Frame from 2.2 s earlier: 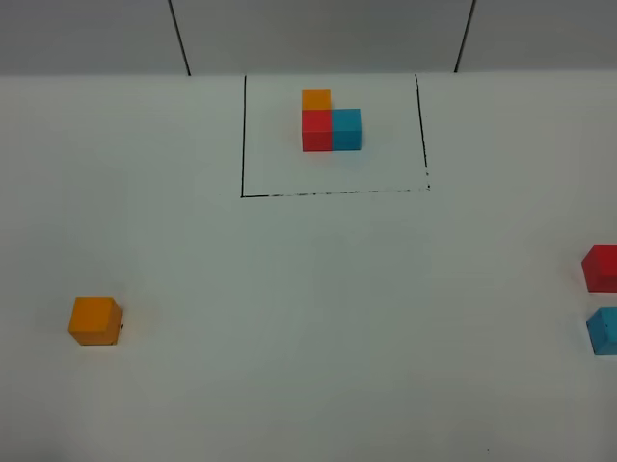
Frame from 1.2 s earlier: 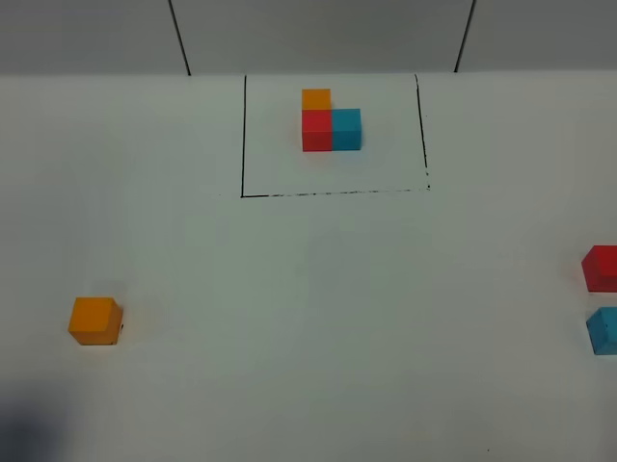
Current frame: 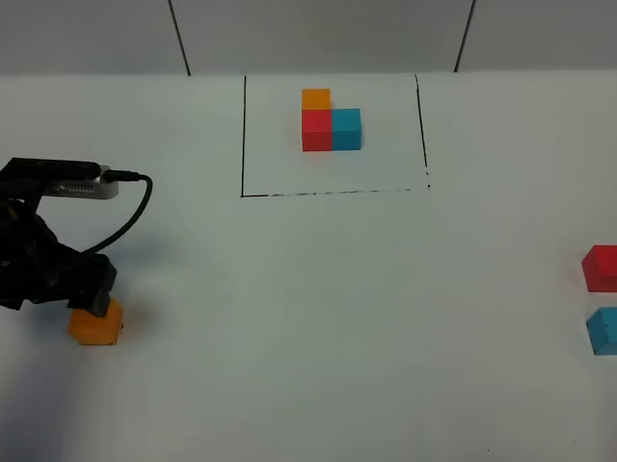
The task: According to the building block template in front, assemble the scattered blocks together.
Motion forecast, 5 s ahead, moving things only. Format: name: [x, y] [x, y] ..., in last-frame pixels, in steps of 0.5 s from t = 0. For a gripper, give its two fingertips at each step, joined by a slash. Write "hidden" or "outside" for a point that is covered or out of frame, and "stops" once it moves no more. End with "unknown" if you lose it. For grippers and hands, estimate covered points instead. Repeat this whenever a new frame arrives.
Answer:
orange block: [95, 320] [95, 320] [95, 320] [90, 320] [90, 299] [138, 237] [233, 190] [304, 197] [317, 208] [325, 218] [323, 221]
left gripper: [99, 315]/[12, 308] [114, 328]/[32, 322] [129, 334]/[51, 329] [114, 337]/[54, 333] [103, 317]/[58, 313] [148, 264]/[113, 247] [238, 228]/[226, 196] [297, 229]/[298, 194] [307, 238]/[309, 203] [314, 247]/[316, 213] [313, 250]/[315, 216]

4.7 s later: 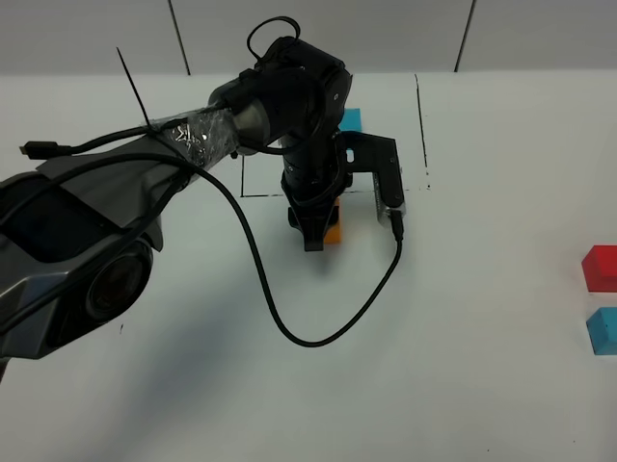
left gripper: [313, 249]/[315, 215] [312, 250]/[314, 217] [312, 252]/[315, 218] [315, 246]/[318, 209] [312, 210]/[310, 174] [245, 120]/[224, 104] [102, 94]/[77, 89] outside outside outside outside

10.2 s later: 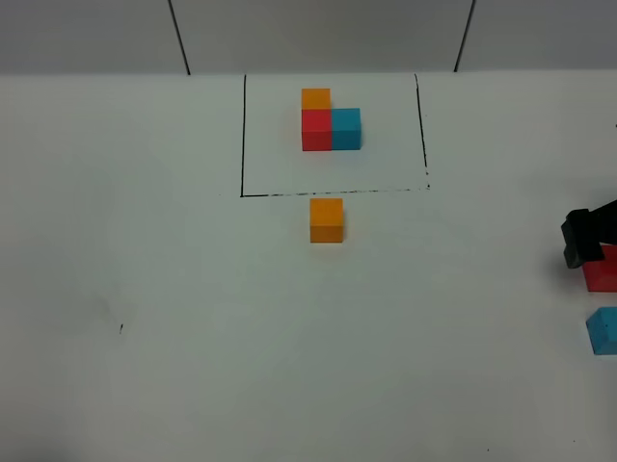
red block: [603, 269] [603, 269] [604, 269] [600, 248] [533, 230] [391, 263] [336, 255] [319, 262] [323, 263] [327, 255] [332, 248]
right gripper: [574, 267]/[615, 251] [576, 280]/[615, 266] [581, 285]/[615, 275] [578, 266]/[615, 261] [510, 248]/[560, 247] [367, 281]/[414, 280] [314, 273]/[358, 273] [298, 279]/[341, 279] [302, 282]/[344, 281] [307, 275]/[349, 273] [311, 269]/[353, 267]

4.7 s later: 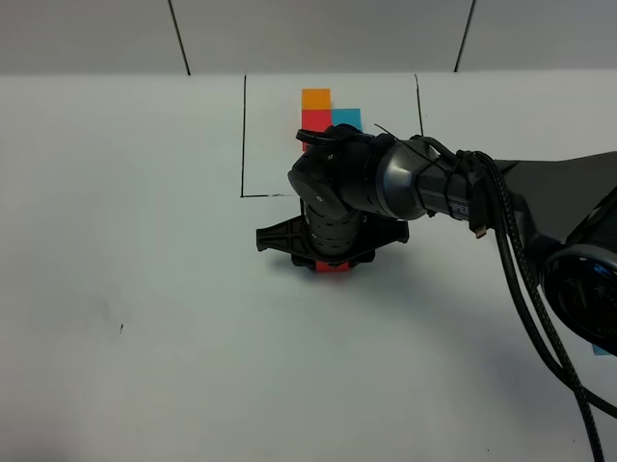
right gripper: [311, 269]/[353, 267] [311, 269]/[353, 267] [311, 269]/[353, 267] [299, 267]/[359, 265] [313, 240]/[394, 230] [383, 215]/[483, 198] [529, 261]/[615, 254] [570, 297]/[615, 297] [578, 308]/[615, 297] [589, 338]/[615, 323] [590, 344]/[615, 330]

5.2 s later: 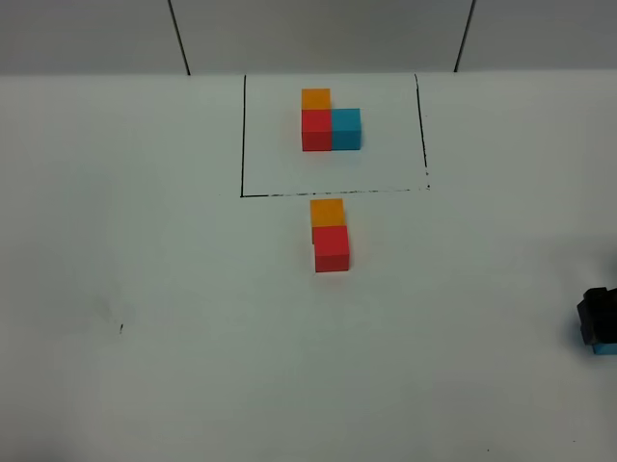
blue block: [608, 331] [609, 331] [614, 334] [519, 263] [420, 237] [395, 236] [388, 244] [374, 244] [372, 245] stops
right gripper: [589, 345]/[615, 331] [587, 347]/[615, 333] [605, 350]/[615, 332] [528, 298]/[530, 260] [439, 264]/[433, 231] [416, 263]/[410, 230] [409, 273]/[403, 238] [395, 276]/[391, 240] [392, 278]/[387, 242] stops

